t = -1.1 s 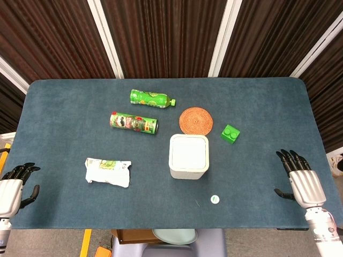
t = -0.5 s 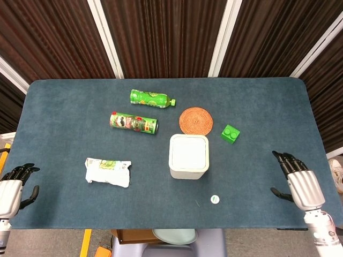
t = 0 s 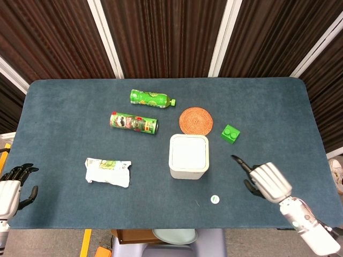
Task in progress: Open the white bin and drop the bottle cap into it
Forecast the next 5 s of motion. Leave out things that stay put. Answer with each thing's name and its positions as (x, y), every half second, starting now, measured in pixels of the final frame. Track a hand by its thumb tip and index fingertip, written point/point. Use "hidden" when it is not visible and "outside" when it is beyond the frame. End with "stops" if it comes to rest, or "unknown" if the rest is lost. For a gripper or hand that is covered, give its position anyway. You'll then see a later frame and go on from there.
right robot hand: (245, 180)/(232, 156) (227, 179)/(213, 158) (215, 177)/(200, 157) (214, 177)/(199, 157) (224, 174)/(210, 153) (239, 179)/(227, 157) (237, 199)/(226, 181) (228, 206)/(217, 191) (221, 205)/(210, 192) (217, 205)/(208, 193) (218, 202)/(212, 192)

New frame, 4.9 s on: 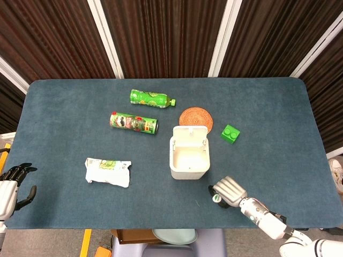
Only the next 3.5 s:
white and green bottle cap: (217, 198) (218, 189) (207, 174) (189, 160) (188, 164) (185, 155) stops
left robot hand: (34, 186)/(37, 169) (36, 186)/(39, 169) (37, 187)/(40, 170) (35, 186)/(38, 169) (36, 187)/(39, 169) (38, 187)/(41, 170) (41, 187)/(44, 170) (41, 186)/(44, 170)
right robot hand: (218, 203)/(212, 193) (220, 194)/(214, 184) (208, 180)/(203, 169) (190, 166)/(184, 151) (205, 167)/(193, 137) (260, 168)/(262, 148) (287, 177)/(292, 153) (285, 178)/(288, 153)

